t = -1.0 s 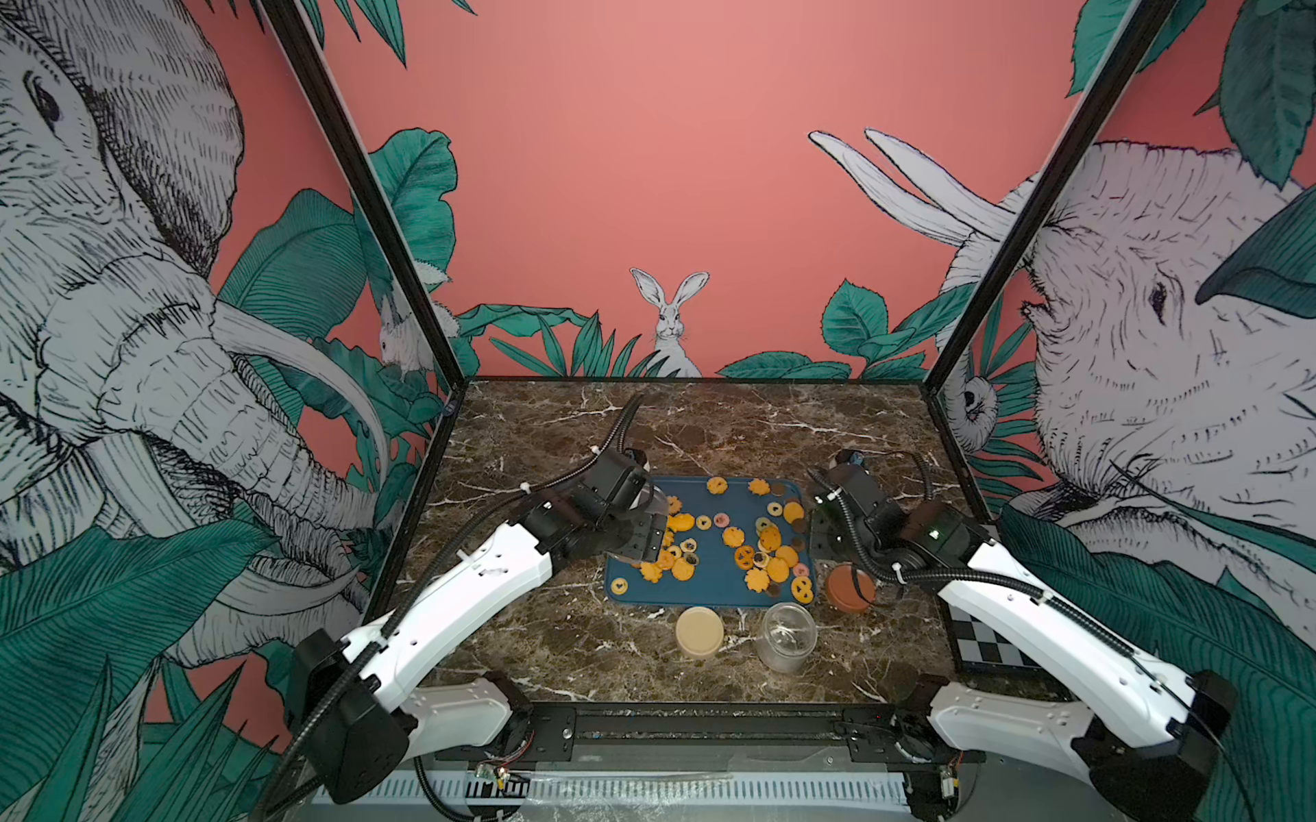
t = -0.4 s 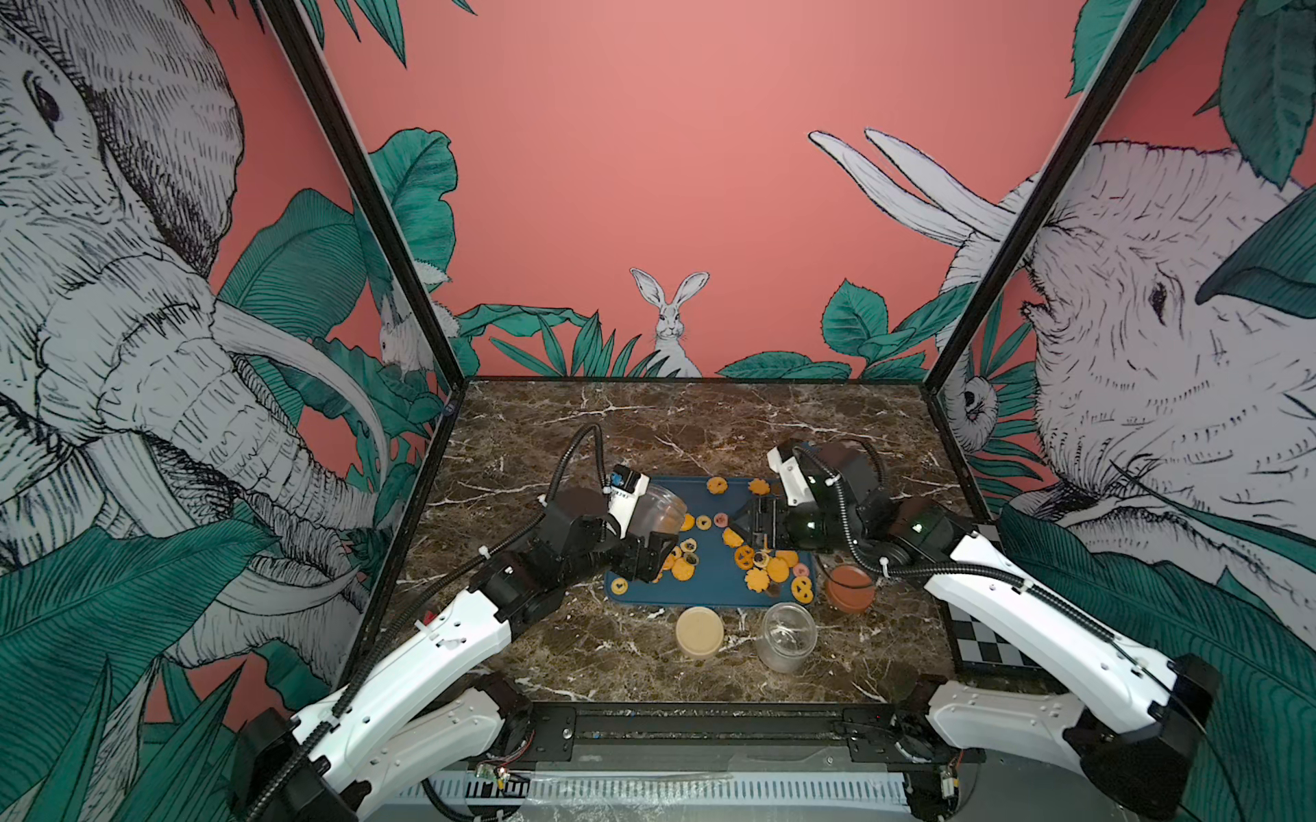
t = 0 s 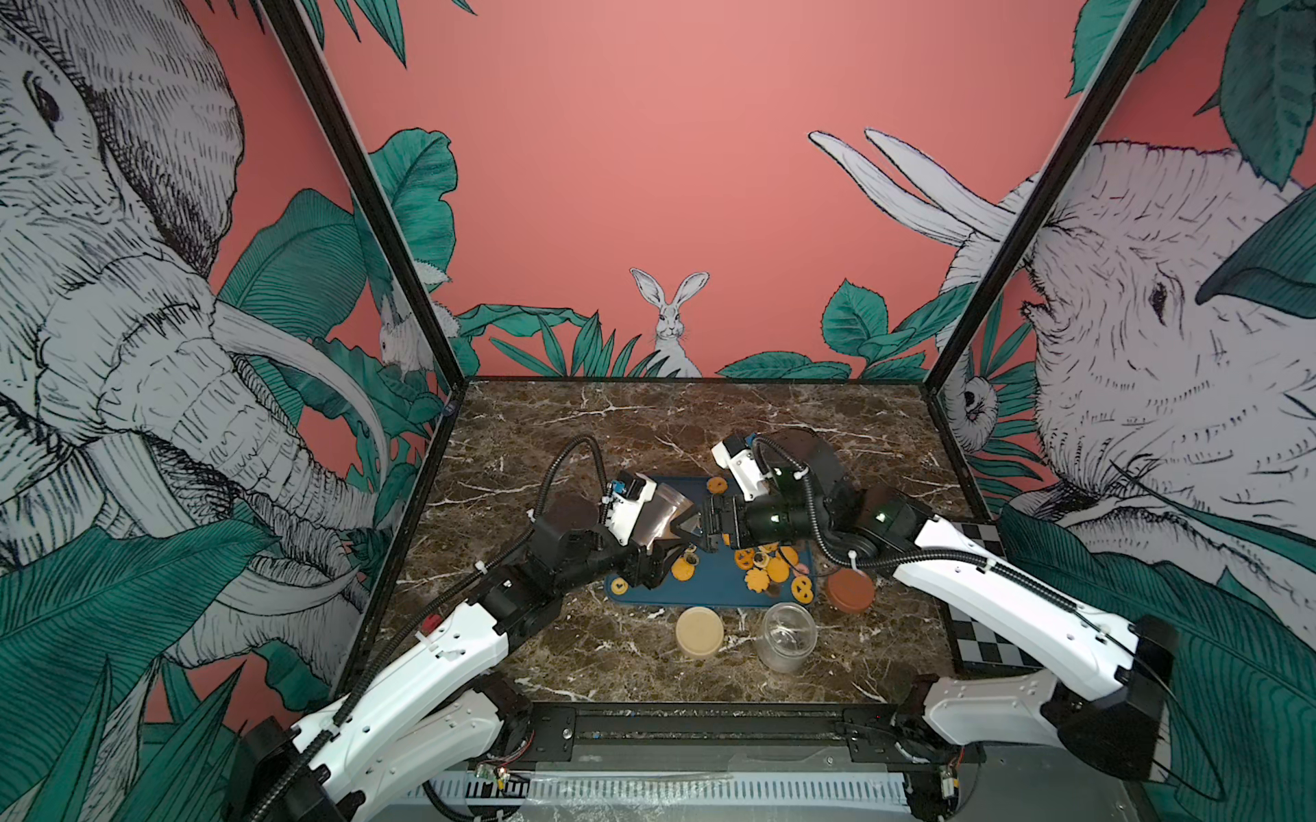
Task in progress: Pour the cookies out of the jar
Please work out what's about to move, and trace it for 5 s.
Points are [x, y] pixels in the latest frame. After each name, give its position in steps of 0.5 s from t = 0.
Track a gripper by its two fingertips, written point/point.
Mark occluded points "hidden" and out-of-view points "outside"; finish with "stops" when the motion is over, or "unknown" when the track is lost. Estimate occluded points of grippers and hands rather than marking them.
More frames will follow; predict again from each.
clear plastic jar: [666, 518] [662, 531] [658, 540] [655, 539] [652, 537] [644, 544] [628, 579] [623, 619] stops
robot's left gripper: [651, 516]/[686, 542] [654, 521]/[685, 552] [659, 523]/[687, 558] [659, 523]/[687, 558] [653, 517]/[685, 547] [559, 509]/[616, 514] [527, 522]/[584, 517] [528, 535]/[578, 518] [532, 539]/[581, 524] [533, 540]/[582, 524] [522, 527]/[575, 512]
robot's right gripper: [673, 526]/[710, 523] [664, 516]/[701, 519] [645, 518]/[677, 527] [645, 525]/[674, 532] [645, 519]/[677, 522] [643, 530]/[682, 520] [619, 585]/[656, 563] [613, 639]/[648, 604] [618, 646]/[652, 610] [614, 651]/[652, 607] [630, 601]/[672, 556]

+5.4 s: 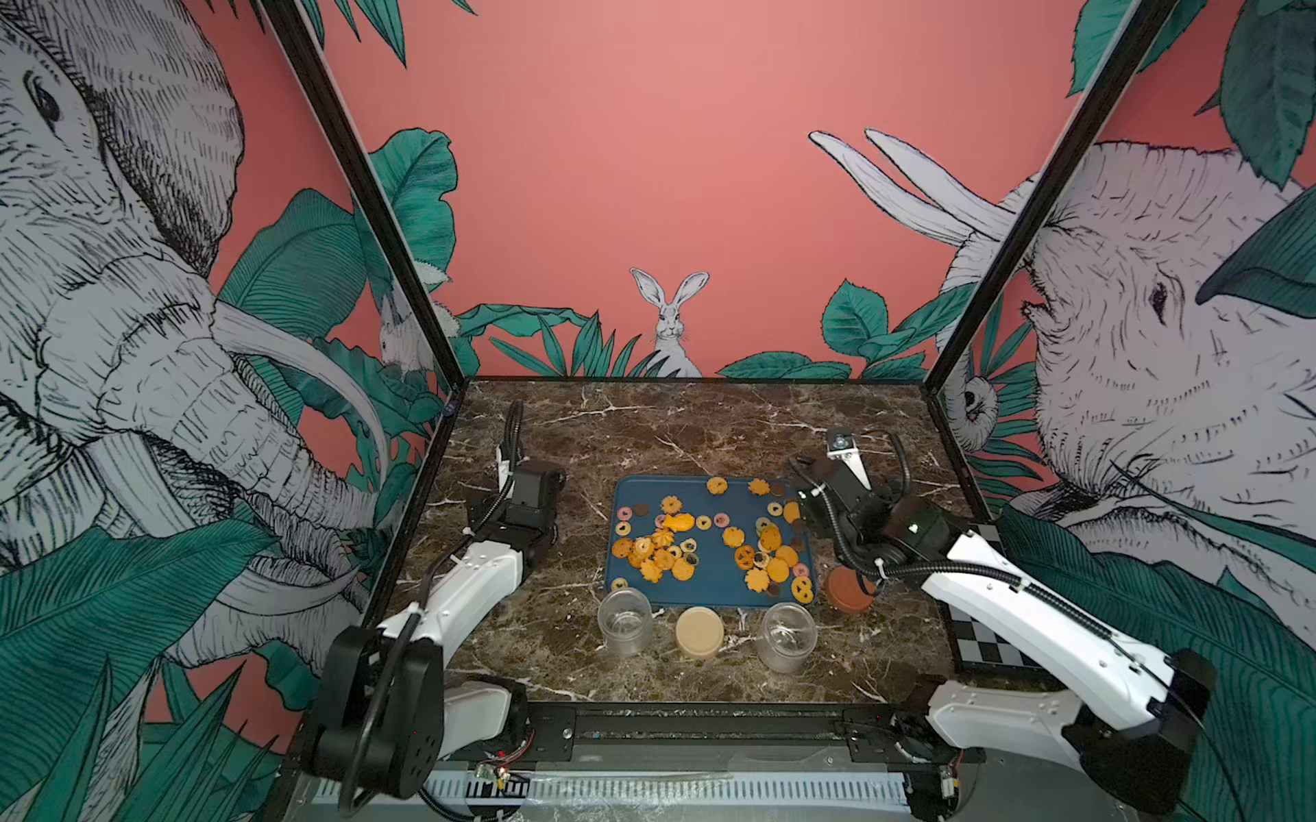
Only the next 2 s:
robot's right gripper: [814, 489]/[876, 484] [893, 505]/[948, 519] [868, 498]/[918, 506] [856, 491]/[904, 496] [856, 491]/[904, 496]

